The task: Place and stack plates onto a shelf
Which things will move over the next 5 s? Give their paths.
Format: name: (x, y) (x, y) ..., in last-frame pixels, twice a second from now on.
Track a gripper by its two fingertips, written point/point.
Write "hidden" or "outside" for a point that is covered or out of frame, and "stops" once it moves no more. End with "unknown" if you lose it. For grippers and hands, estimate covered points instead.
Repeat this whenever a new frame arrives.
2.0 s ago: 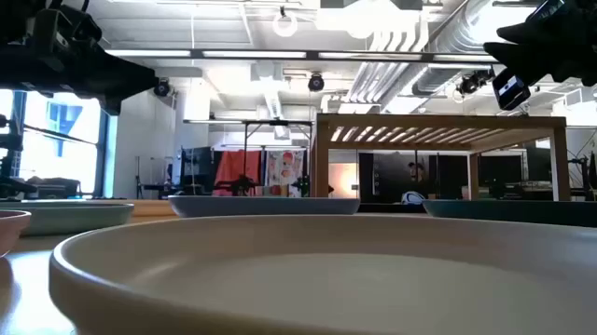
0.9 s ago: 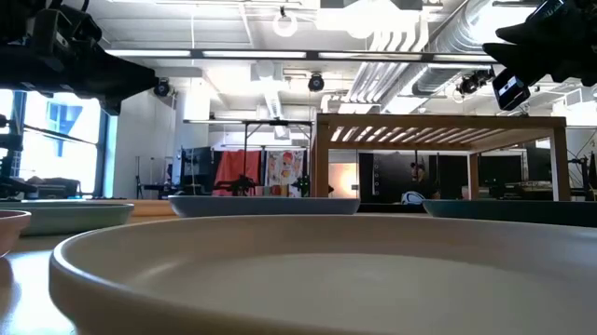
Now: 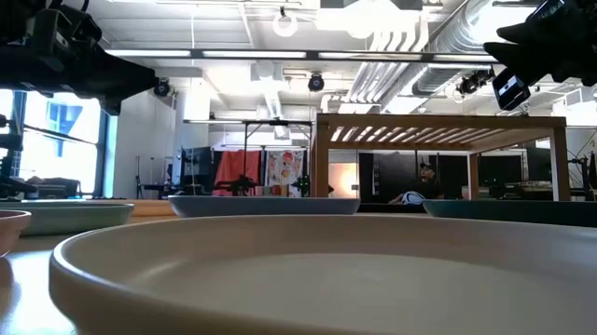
robot's left gripper: (159, 80)/(155, 75) (159, 80)/(155, 75) (159, 80)/(155, 75) (159, 79)/(155, 74) (159, 79)/(156, 73) (160, 76)/(157, 71) (162, 75)/(162, 70) (158, 46)/(157, 40) (149, 16)/(148, 8) (152, 21)/(152, 13) (166, 46)/(167, 39)
robot's right gripper: (498, 36)/(488, 47) (498, 36)/(488, 47) (497, 37)/(487, 47) (496, 38)/(486, 48) (496, 38)/(486, 48) (496, 38)/(487, 47) (486, 25)/(478, 35) outside outside outside (411, 21)/(412, 32)

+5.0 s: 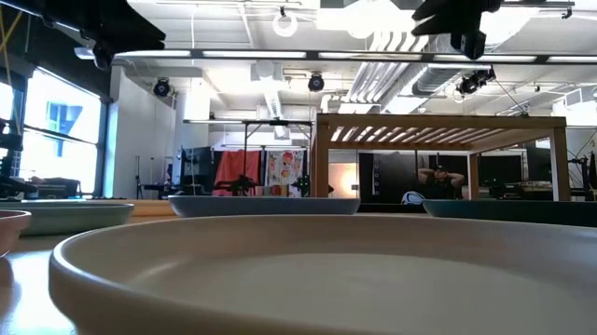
dark teal plate: (524, 214) (524, 214) (524, 214) (524, 214) (524, 214) (524, 214) (524, 214) (524, 214) (524, 214) (524, 214) (516, 190)
robot's left gripper: (167, 47)/(168, 40) (174, 66)/(176, 60) (180, 84)/(181, 79) (188, 97)/(190, 93) (189, 104)/(192, 100) stops
robot's right gripper: (410, 25)/(411, 35) (400, 74)/(402, 83) (405, 100)/(410, 110) (444, 117)/(449, 126) (457, 135)/(465, 142) (463, 191)/(471, 194) (455, 208)/(462, 211) (457, 211)/(464, 213) (462, 212)/(469, 215) (471, 218)/(472, 218) (469, 168)/(470, 168)

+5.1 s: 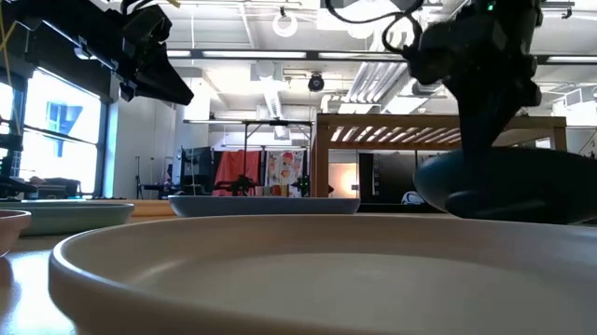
dark teal plate: (515, 186) (499, 169) (482, 133) (451, 70) (436, 26) (421, 48) (443, 77) (469, 99) (470, 103) (471, 106) (470, 108)
robot's right gripper: (469, 161)/(469, 161) (454, 130)/(454, 130) (449, 75)/(449, 75) outside outside (407, 12)/(407, 12) (423, 78)/(423, 78) (451, 89)/(451, 89) (449, 96)/(449, 96) (453, 103)/(453, 103) (449, 107)/(449, 107)

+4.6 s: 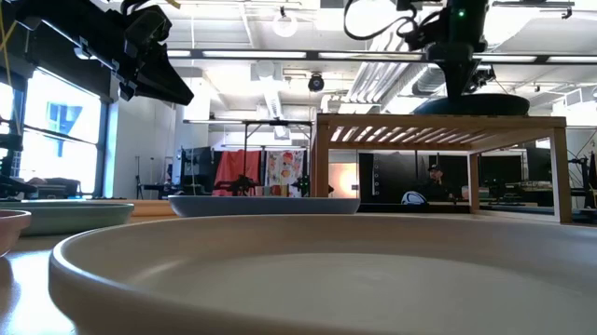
robot's left gripper: (191, 101)/(194, 97) (191, 101)/(194, 97) (191, 101)/(194, 97) (200, 88)/(201, 85) (214, 35)/(214, 32) (215, 23)/(214, 20) (237, 98)/(235, 99) (239, 154)/(236, 157) (238, 184)/(235, 187) (236, 198)/(232, 201) (236, 195)/(233, 199)
robot's right gripper: (452, 104)/(452, 104) (448, 107)/(448, 107) (438, 101)/(441, 100) (419, 71)/(423, 73) (413, 64)/(416, 66) stops

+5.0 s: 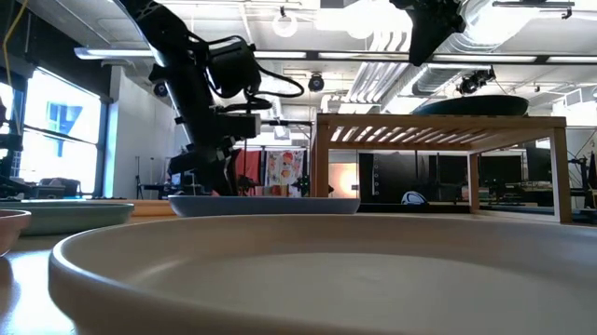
red plate: hidden hidden hidden hidden hidden hidden hidden (250, 196) (241, 168) (235, 142) (239, 122)
robot's left gripper: (236, 195)/(233, 199) (239, 187)/(235, 191) (234, 190)/(230, 193) (234, 189)/(229, 193) (232, 197)/(227, 201) (234, 200)/(230, 204) (232, 203)/(231, 204) (227, 205)/(227, 205) (223, 179)/(223, 179) (221, 132)/(221, 132) (217, 106)/(217, 106)
robot's right gripper: (412, 64)/(416, 66) (412, 65)/(416, 66) (412, 64)/(416, 66) (412, 65)/(416, 66) (412, 65)/(416, 66) (412, 65)/(416, 66) (412, 65)/(416, 66) (412, 65)/(416, 66) (402, 52)/(404, 54) (399, 38)/(401, 41) (399, 40)/(399, 44)

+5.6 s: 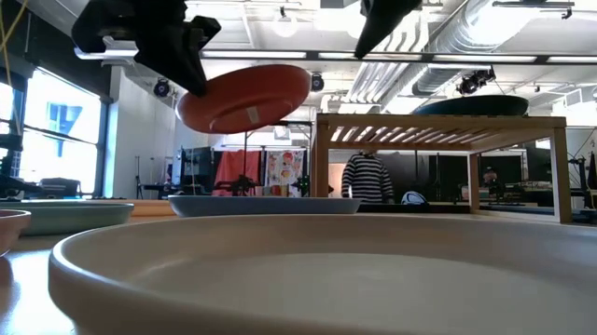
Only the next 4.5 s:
red plate: (243, 99) (254, 88) (265, 77) (272, 61) (274, 59) (283, 62) (292, 61) (298, 64) (309, 68) (338, 77)
robot's left gripper: (207, 94)/(207, 94) (202, 90)/(202, 90) (211, 84)/(211, 84) (220, 69)/(220, 69) (218, 65)/(218, 65) (226, 63)/(226, 63) (231, 58)/(231, 58) (236, 58)/(235, 59) (242, 56)/(234, 59) (250, 41)/(246, 47)
robot's right gripper: (359, 57)/(357, 59) (326, 41)/(322, 40) (317, 25)/(312, 25) (317, 25)/(313, 25) (324, 34)/(319, 33) (336, 44)/(331, 43) (341, 47)/(340, 47) (339, 48)/(339, 48) (339, 48)/(339, 48) (359, 60)/(359, 60)

